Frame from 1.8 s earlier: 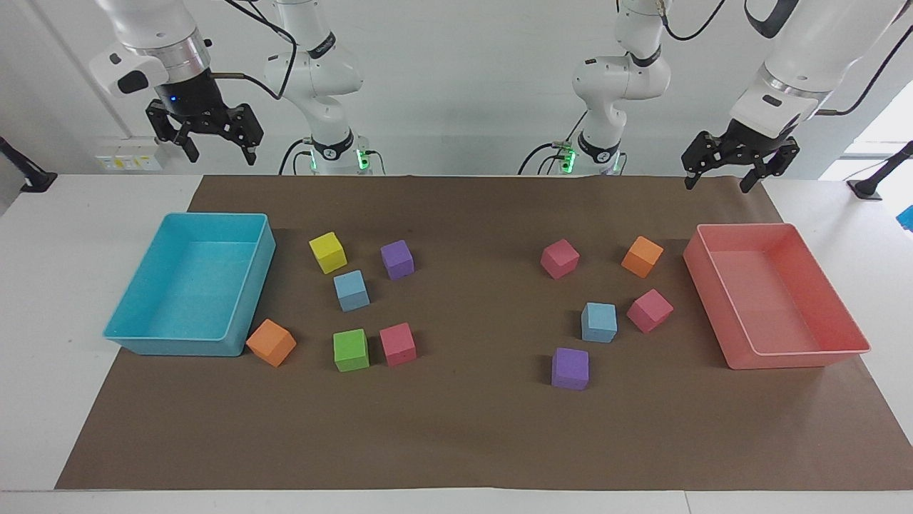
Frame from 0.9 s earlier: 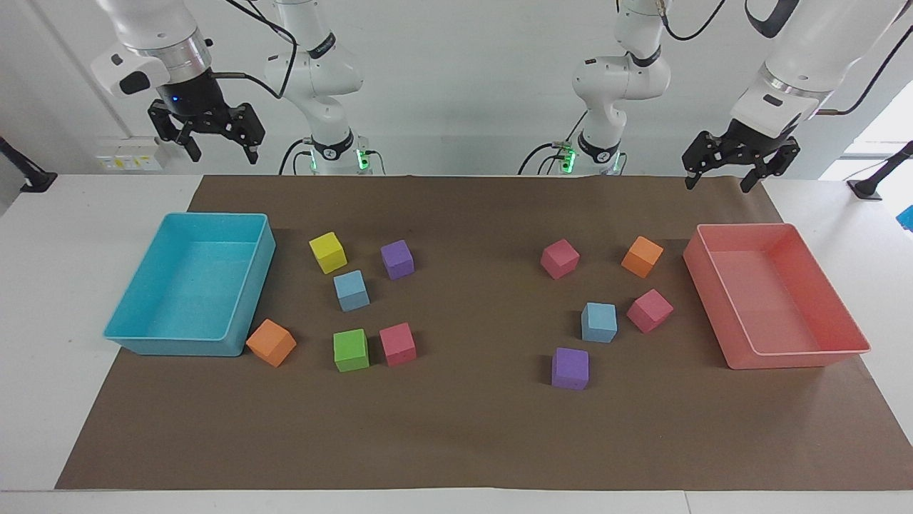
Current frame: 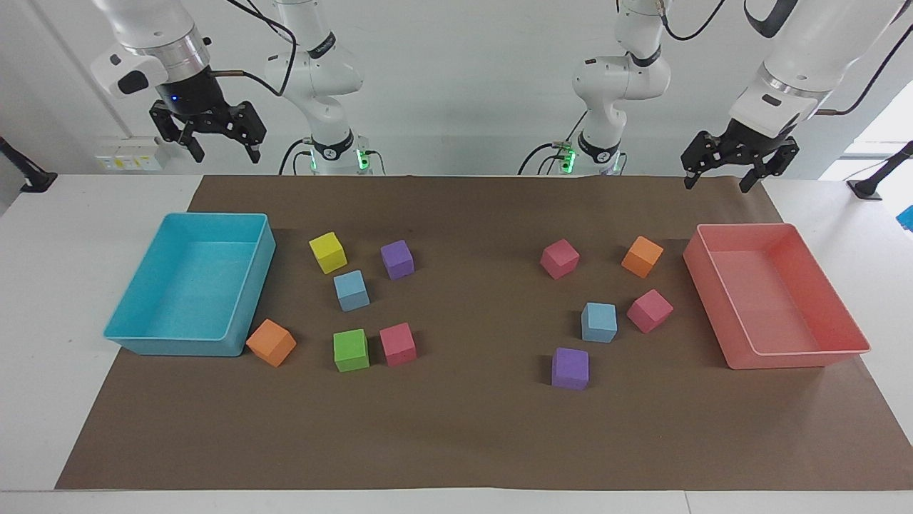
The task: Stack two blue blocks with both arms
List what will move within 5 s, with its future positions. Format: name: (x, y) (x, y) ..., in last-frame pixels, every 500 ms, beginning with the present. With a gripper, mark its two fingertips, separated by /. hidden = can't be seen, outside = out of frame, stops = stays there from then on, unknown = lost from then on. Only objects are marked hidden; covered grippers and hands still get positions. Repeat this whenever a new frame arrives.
robot's right gripper: (201, 158)/(253, 160) (207, 161)/(258, 162) (251, 202)/(299, 200) (286, 259)/(330, 247) (322, 287)/(360, 269) (326, 301)/(359, 280) (331, 302)/(363, 279) (325, 303)/(357, 279) (334, 301)/(365, 277) (343, 301)/(373, 280) (342, 300)/(363, 285)

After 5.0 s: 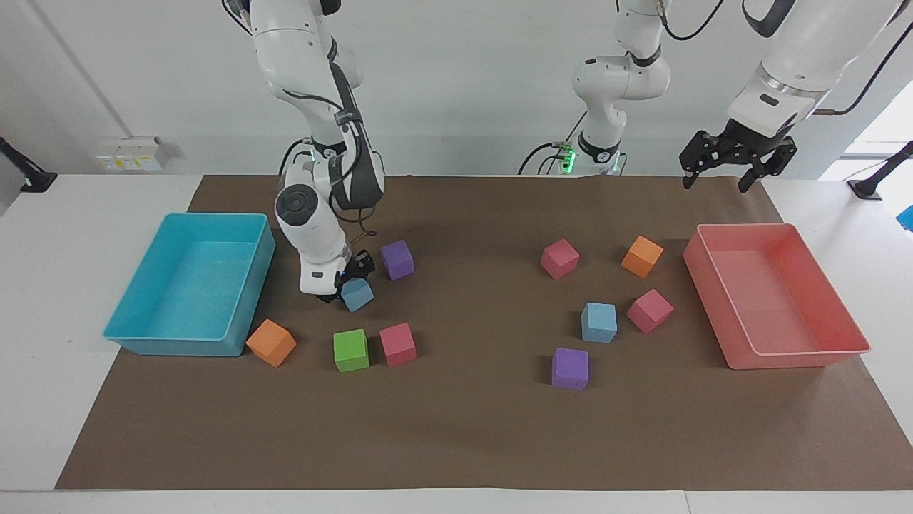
blue block: (355, 294) (350, 295) (371, 279) (426, 281) (461, 287) (476, 294) (481, 296) stops
robot's left gripper: (689, 185)/(740, 187) (689, 185)/(740, 187) (688, 185)/(740, 187) (688, 185)/(740, 187) (688, 184)/(740, 187) (688, 184)/(740, 187) (688, 184)/(740, 187) (688, 184)/(740, 187) (690, 187)/(743, 190) (661, 213)/(713, 218) (631, 262)/(679, 268)
robot's right gripper: (342, 300)/(363, 285) (329, 292)/(354, 281) (364, 276)/(390, 268) (414, 281)/(440, 276) (447, 290)/(473, 286) (466, 300)/(491, 296) (469, 303)/(494, 299) (463, 301)/(499, 296) (452, 288)/(493, 282) (431, 254)/(474, 246) (423, 273)/(457, 260)

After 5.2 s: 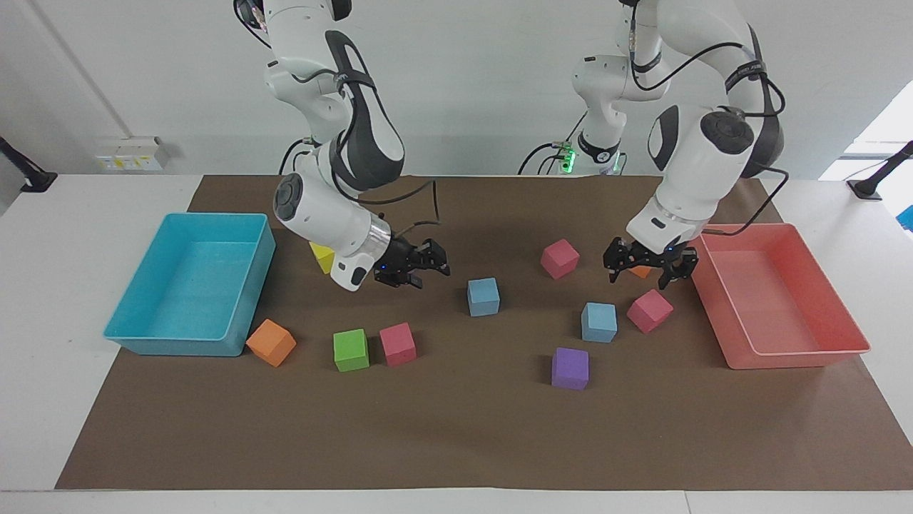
blue block: (599, 321) (599, 321) (599, 322) (599, 322) (602, 318) (597, 299) (566, 280) (525, 281) (495, 283) (486, 284) (485, 283)
robot's left gripper: (610, 285)/(654, 291) (588, 311)/(630, 315) (583, 320)/(623, 324) (584, 320)/(616, 323) (587, 321)/(611, 322) (594, 289)/(620, 290) (535, 278)/(560, 276) (489, 283)/(514, 280) (471, 284)/(495, 281) stops
robot's right gripper: (422, 286)/(446, 275) (445, 298)/(446, 298) (453, 301)/(453, 300) stops

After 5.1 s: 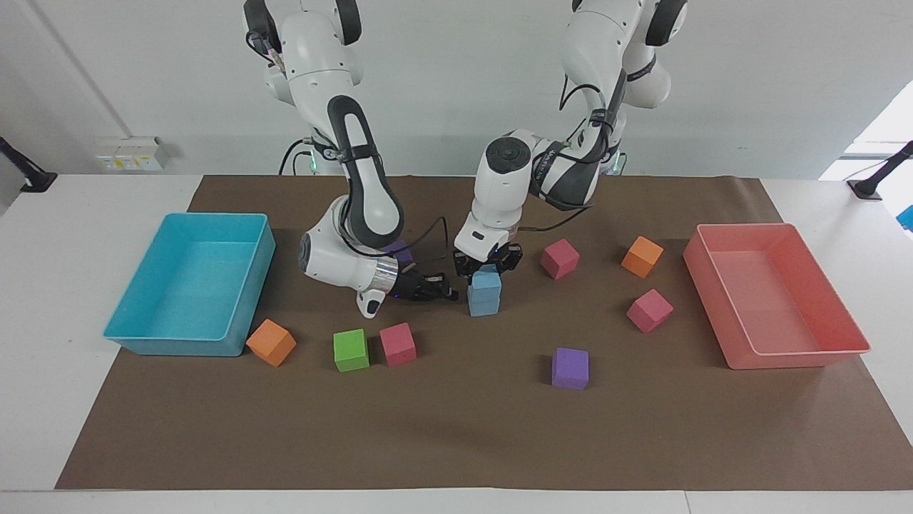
robot's left gripper: (471, 283)/(494, 280) (472, 283)/(495, 280) (471, 282)/(494, 278) (473, 282)/(496, 279) (473, 282)/(496, 278) (472, 281)/(496, 277) (473, 281)/(496, 277) (473, 281)/(496, 278) (467, 281)/(502, 275) (470, 273)/(510, 267) (536, 249)/(580, 245)

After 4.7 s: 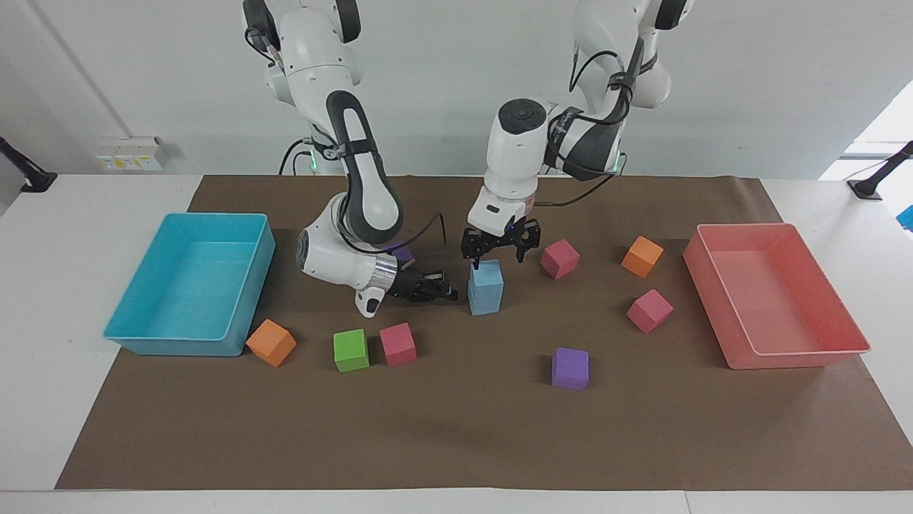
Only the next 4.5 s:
robot's left gripper: (493, 261)/(534, 255) (570, 239)/(614, 237) (635, 203)/(684, 206) (678, 177)/(731, 182) stops
robot's right gripper: (453, 297)/(453, 297) (422, 298)/(424, 298) (350, 303)/(378, 293) (288, 289)/(333, 278) (225, 251)/(272, 250) (181, 215)/(230, 218) (168, 198)/(216, 202) (182, 181)/(234, 183) (189, 181)/(242, 183) (190, 179)/(242, 181)

